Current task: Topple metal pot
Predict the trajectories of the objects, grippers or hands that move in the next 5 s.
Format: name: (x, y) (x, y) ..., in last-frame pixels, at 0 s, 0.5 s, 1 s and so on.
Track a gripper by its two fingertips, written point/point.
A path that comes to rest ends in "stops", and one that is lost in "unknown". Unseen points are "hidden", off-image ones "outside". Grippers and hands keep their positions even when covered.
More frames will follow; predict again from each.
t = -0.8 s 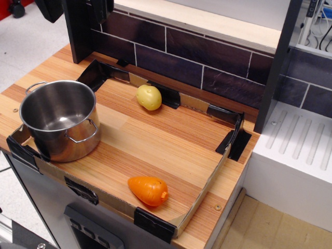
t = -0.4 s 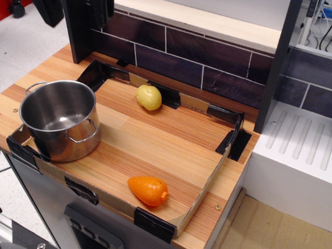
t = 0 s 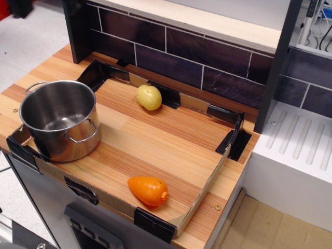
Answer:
stainless steel pot: (61, 120) (61, 120) (61, 120) (61, 120) (61, 120) (64, 119) (67, 117) (62, 115) (54, 118) (56, 116) (59, 114)
black robot gripper: (0, 18)/(22, 17) (0, 57)/(26, 57) (0, 90)/(33, 91) (0, 106)/(38, 107) (0, 116)/(38, 119) (12, 114)/(36, 114) (24, 111)/(34, 110) (33, 99)/(41, 99) (42, 93)/(50, 95) (53, 89)/(74, 94) (52, 75)/(96, 79)

